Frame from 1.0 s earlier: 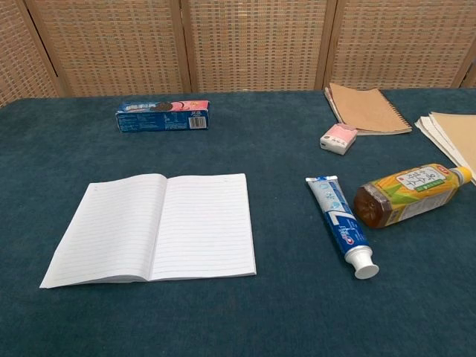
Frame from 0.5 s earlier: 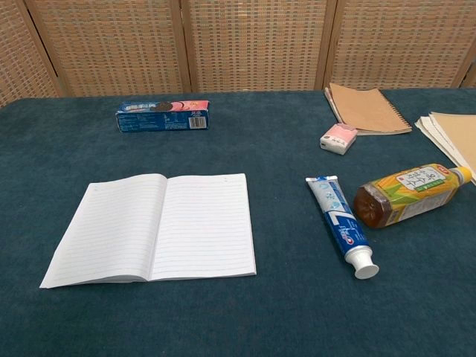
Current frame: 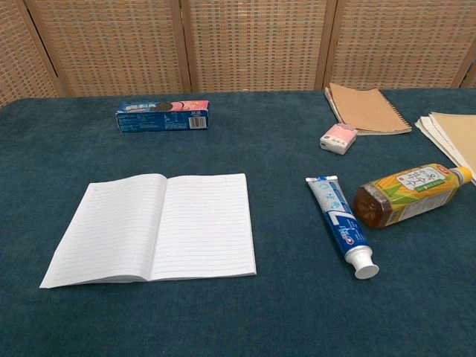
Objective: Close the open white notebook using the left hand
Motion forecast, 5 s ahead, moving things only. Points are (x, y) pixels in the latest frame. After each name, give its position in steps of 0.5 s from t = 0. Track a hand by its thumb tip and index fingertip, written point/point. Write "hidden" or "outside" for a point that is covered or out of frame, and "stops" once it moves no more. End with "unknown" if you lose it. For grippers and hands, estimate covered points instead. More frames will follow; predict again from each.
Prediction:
white lined notebook with yellow spine: (155, 229) (155, 229) (155, 229) (155, 229) (155, 229) (155, 229) (155, 229) (161, 223) (169, 213) (179, 200) (198, 205)
left robot hand: outside outside (45, 222)/(77, 131) (65, 257)/(103, 176) (79, 278)/(118, 198) (83, 285)/(123, 207) (86, 287)/(126, 211) (89, 271)/(129, 208) (94, 239)/(138, 190) (113, 205)/(165, 162) (139, 196)/(200, 152)

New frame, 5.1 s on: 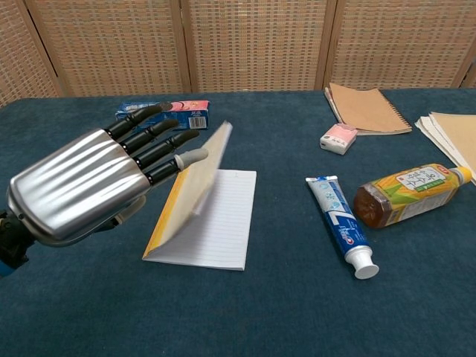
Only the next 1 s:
left robot hand: (144, 198)/(207, 153) (127, 196)/(183, 138) outside

